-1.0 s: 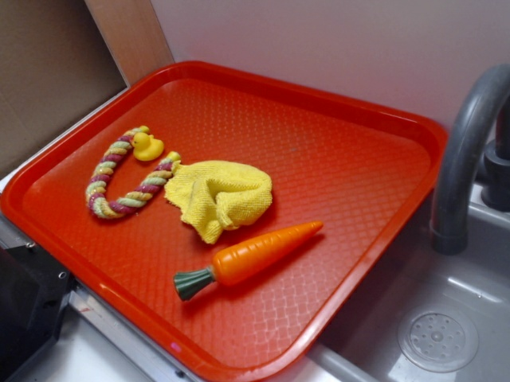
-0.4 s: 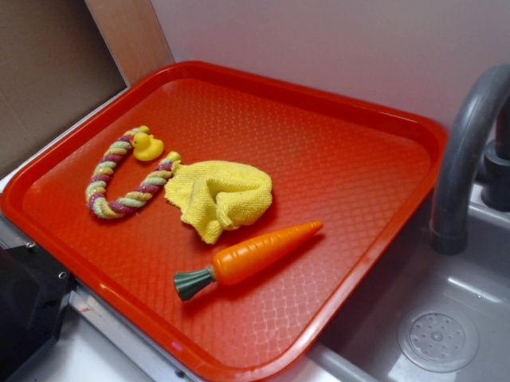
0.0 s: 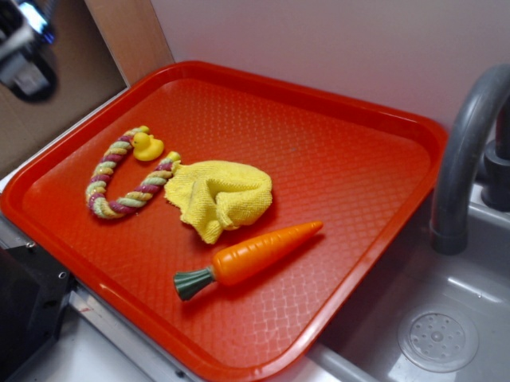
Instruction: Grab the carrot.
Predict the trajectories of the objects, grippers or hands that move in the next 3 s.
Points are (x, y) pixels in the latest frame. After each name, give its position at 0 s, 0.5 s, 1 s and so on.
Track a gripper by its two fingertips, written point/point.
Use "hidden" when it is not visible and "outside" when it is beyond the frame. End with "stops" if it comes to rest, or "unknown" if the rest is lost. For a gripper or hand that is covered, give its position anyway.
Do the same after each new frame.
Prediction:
orange toy carrot: (249, 257) (249, 257) (249, 257) (249, 257) (248, 258) (242, 240) (224, 184)
yellow cloth: (220, 196) (220, 196) (220, 196) (220, 196) (220, 198) (218, 195) (214, 186)
robot's right gripper: (55, 36)/(60, 72) (171, 132)/(177, 194) (221, 187)/(236, 248) (248, 232)/(260, 291) (255, 247)/(264, 300) (250, 232)/(258, 273) (219, 123)/(236, 149)

